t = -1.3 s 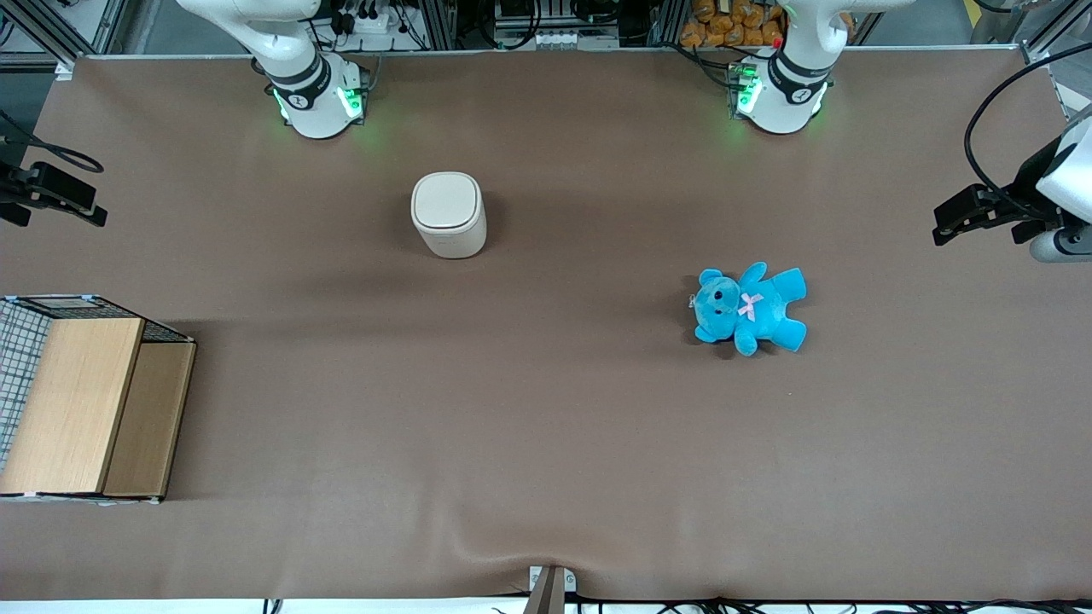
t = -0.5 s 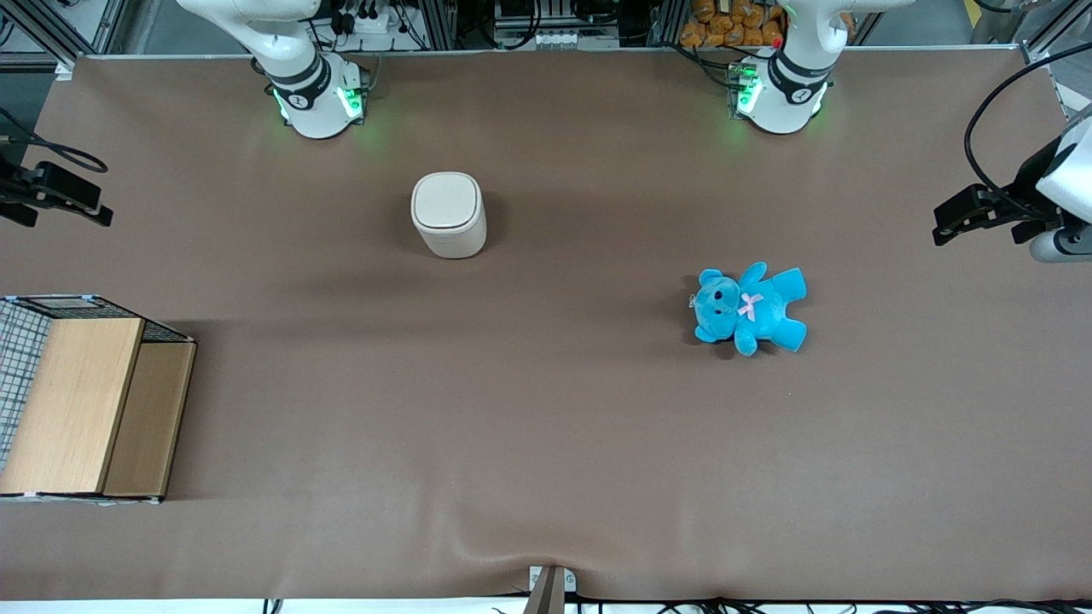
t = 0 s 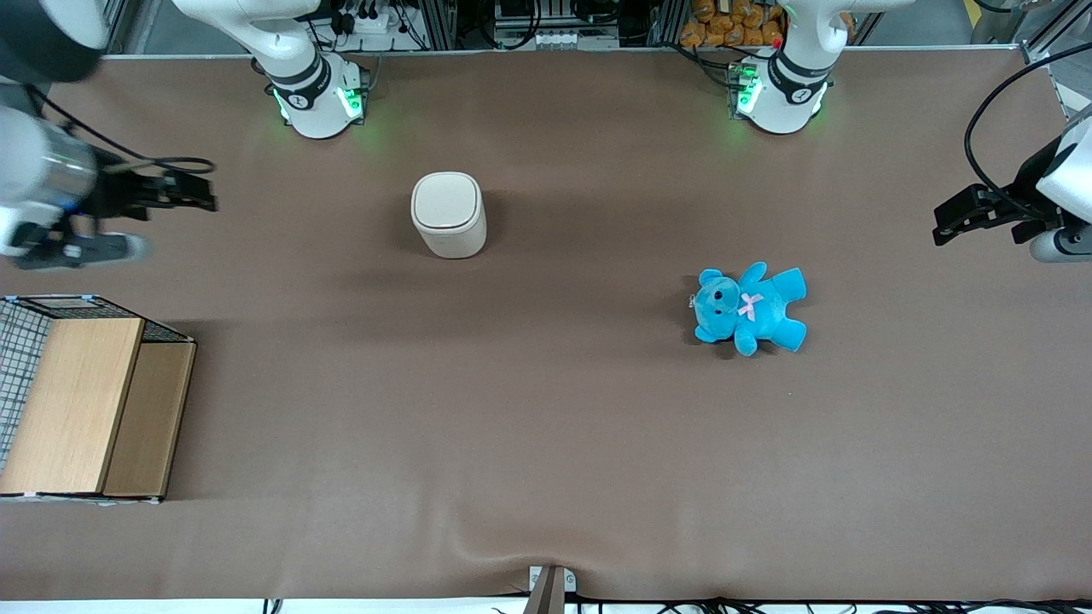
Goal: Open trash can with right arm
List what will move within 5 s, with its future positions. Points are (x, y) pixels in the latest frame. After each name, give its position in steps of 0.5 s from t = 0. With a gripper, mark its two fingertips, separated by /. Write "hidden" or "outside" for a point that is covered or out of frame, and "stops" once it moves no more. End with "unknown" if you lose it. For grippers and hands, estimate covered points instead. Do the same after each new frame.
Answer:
gripper: (153, 213)/(216, 204) (292, 191)/(322, 185) (387, 173)/(388, 173) (420, 178)/(420, 178) (431, 195)/(432, 195) (442, 197)/(442, 197) (444, 197)/(444, 197) (438, 189)/(439, 189) (392, 170)/(404, 172) (256, 219)/(308, 230) (118, 239)/(176, 245)

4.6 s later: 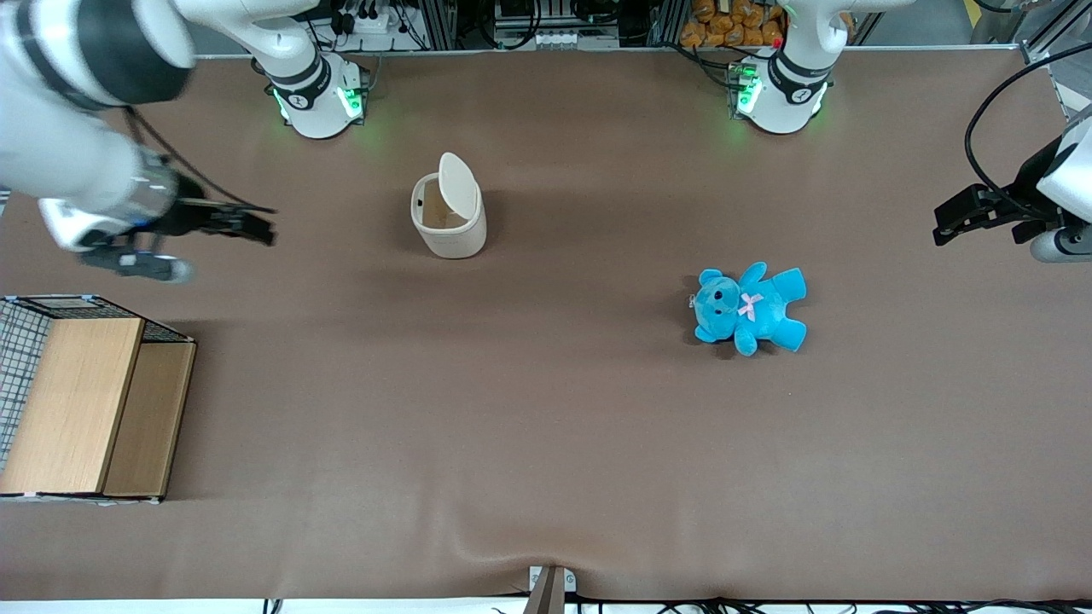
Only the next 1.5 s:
gripper: (217, 229)/(271, 239) (81, 227)/(141, 232) (30, 174)/(102, 179) (24, 173)/(97, 179)

